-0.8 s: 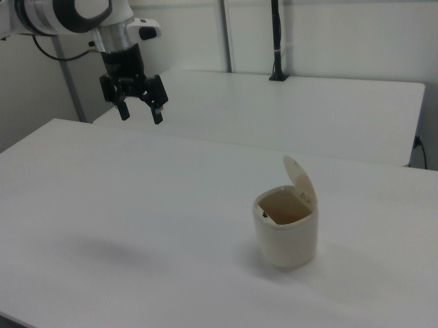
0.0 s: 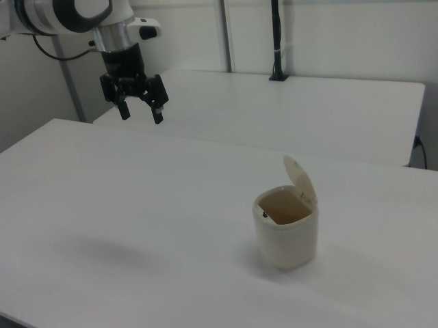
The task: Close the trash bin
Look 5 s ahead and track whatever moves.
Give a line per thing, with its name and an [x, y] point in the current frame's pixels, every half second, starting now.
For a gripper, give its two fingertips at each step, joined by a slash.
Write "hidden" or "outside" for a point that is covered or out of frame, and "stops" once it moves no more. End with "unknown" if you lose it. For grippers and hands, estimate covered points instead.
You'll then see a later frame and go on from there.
cream trash bin lid: [300, 181] [300, 181] [300, 181] [300, 181] [300, 181] [300, 181] [300, 181] [300, 181] [296, 187] [291, 194] [286, 200]
gripper: [159, 122]/[129, 118] [155, 125]/[135, 122] [147, 126]/[145, 125] [147, 126]/[147, 126] [173, 131]/[173, 130] [240, 133]/[239, 133] [292, 141]/[291, 141] [313, 150]/[313, 150] [310, 159]/[309, 159] [296, 176]/[296, 176] [284, 200]/[284, 200]

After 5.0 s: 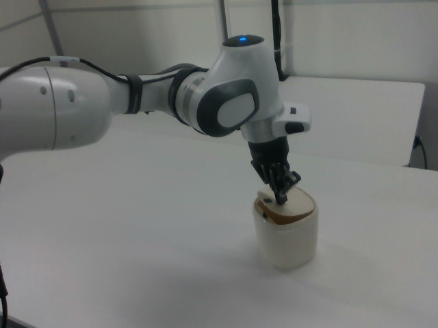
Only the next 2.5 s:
gripper: [284, 201]/[284, 201] [283, 212]/[283, 212] [263, 189]/[262, 189] [191, 140]/[191, 139] [146, 123]/[145, 123] [155, 125]/[132, 122]

